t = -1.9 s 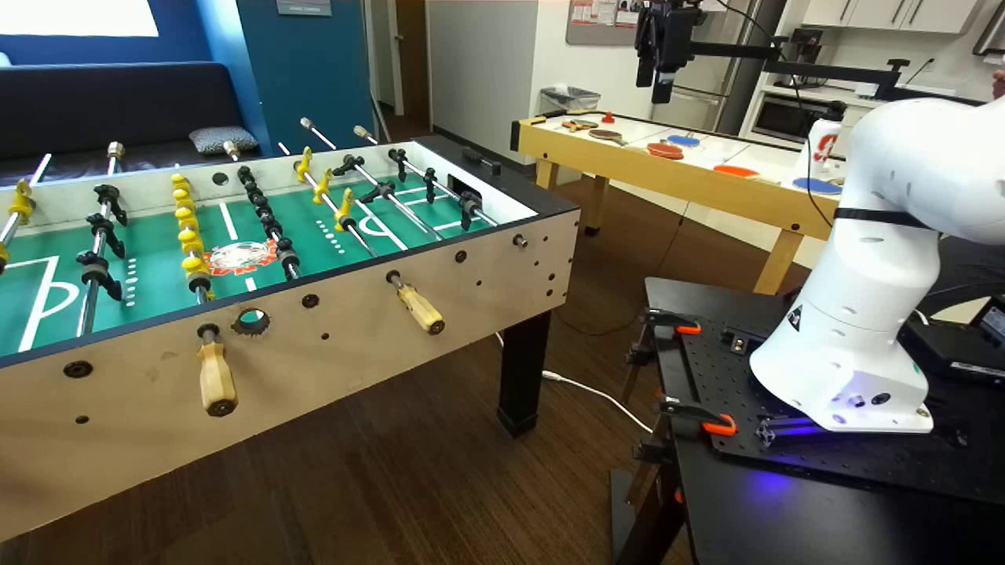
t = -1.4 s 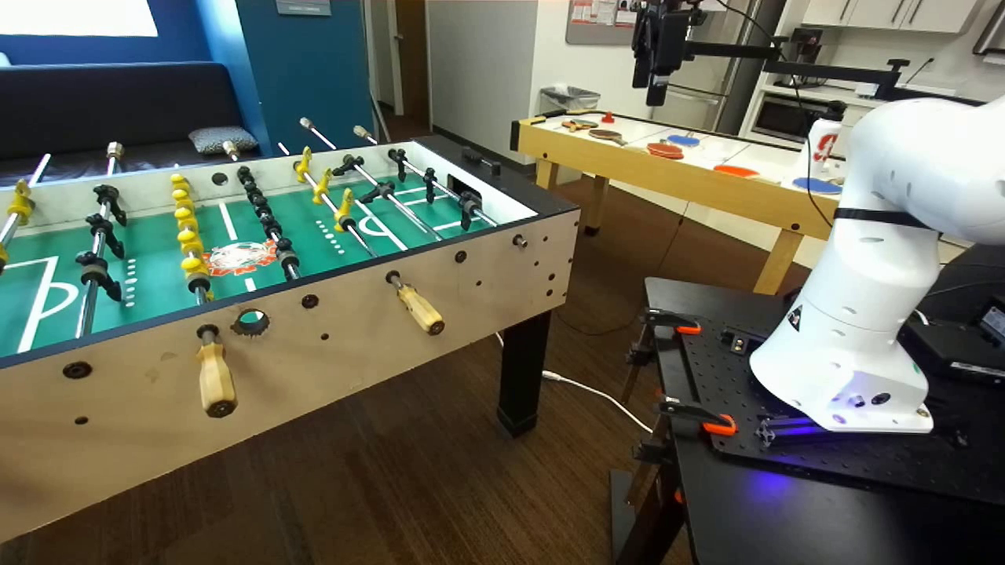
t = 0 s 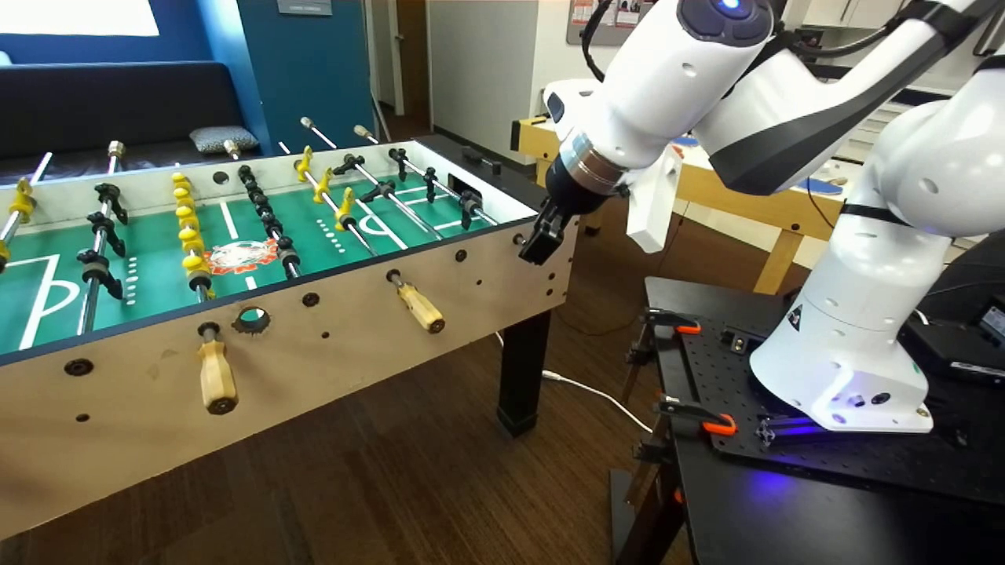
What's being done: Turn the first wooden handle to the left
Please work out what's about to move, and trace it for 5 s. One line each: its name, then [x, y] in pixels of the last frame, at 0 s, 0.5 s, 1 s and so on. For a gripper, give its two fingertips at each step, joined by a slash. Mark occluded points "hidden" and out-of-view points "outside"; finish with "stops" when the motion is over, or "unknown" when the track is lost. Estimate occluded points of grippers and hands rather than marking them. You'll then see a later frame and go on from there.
gripper: [543, 210]/[525, 256] [541, 210]/[531, 265] [530, 206]/[526, 265] [515, 244]/[510, 296] [501, 274]/[498, 325] [481, 268]/[479, 316] [466, 292]/[468, 336] [449, 295]/[451, 336] [436, 298]/[437, 339] [427, 306]/[428, 327] [426, 307]/[428, 325]

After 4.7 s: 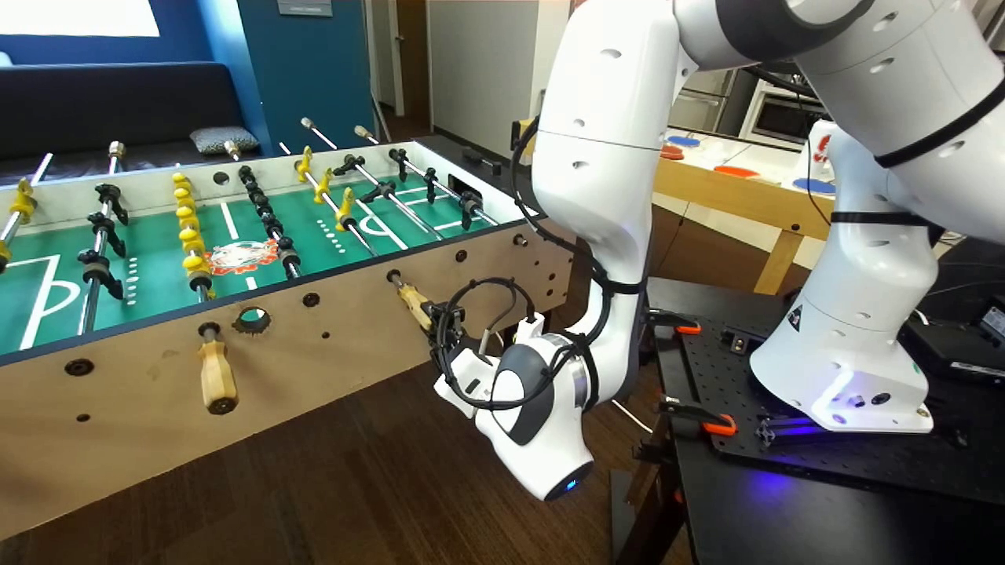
gripper: [427, 307]/[427, 325] [424, 308]/[429, 324] [420, 312]/[433, 323] [418, 318]/[436, 321] [418, 320]/[437, 320] [419, 324]/[440, 319] [420, 327]/[439, 315] [421, 326]/[435, 309] [424, 327]/[433, 308] [428, 326]/[429, 307] [428, 348]/[423, 313]

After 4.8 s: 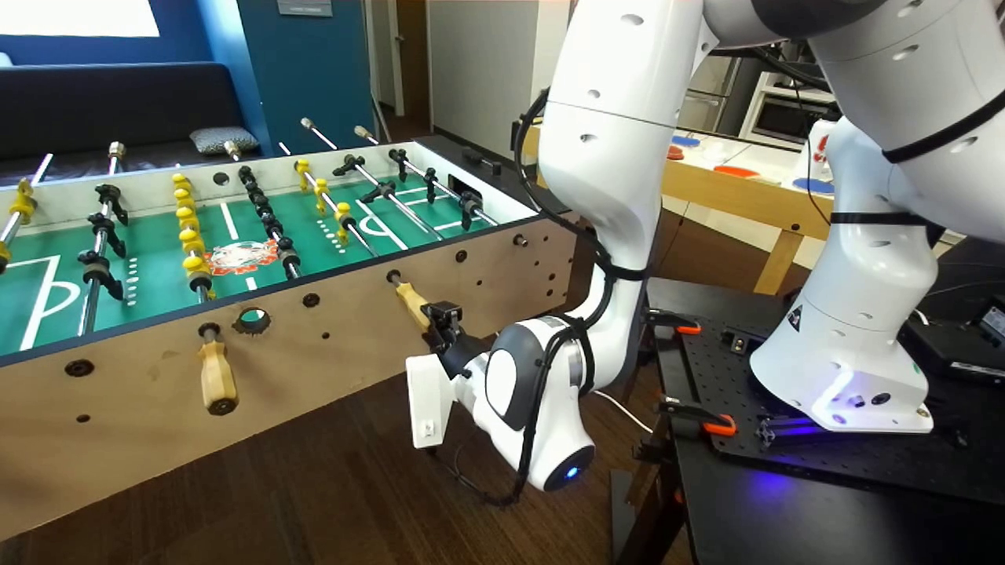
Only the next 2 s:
gripper: [429, 334]/[426, 309] [425, 363]/[417, 318] [407, 339]/[411, 282] [417, 260]/[438, 202] [437, 244]/[472, 195]

